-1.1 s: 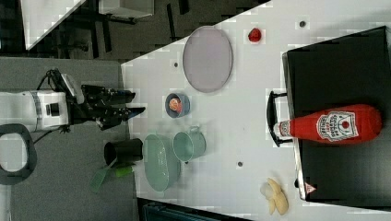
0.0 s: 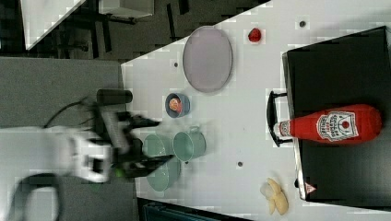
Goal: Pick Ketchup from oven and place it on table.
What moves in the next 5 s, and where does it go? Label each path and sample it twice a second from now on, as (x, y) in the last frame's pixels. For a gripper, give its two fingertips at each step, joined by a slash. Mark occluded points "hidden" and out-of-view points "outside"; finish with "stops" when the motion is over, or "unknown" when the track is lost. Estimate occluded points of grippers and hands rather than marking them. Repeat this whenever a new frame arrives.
red plush ketchup bottle: (335, 125) (335, 125) (335, 125) (335, 125) (335, 125) (263, 109) (190, 94) (189, 97) (210, 106) (231, 114) (237, 117)
black two-finger gripper: (161, 122)/(173, 156) (262, 119)/(269, 162) (319, 116)/(323, 165) (326, 111)/(328, 152) (318, 115)/(319, 142) (252, 102)/(259, 126) (187, 89)/(199, 109) (187, 91)/(199, 110) (209, 99)/(218, 117) (230, 106)/(237, 123) (178, 91)/(192, 110)

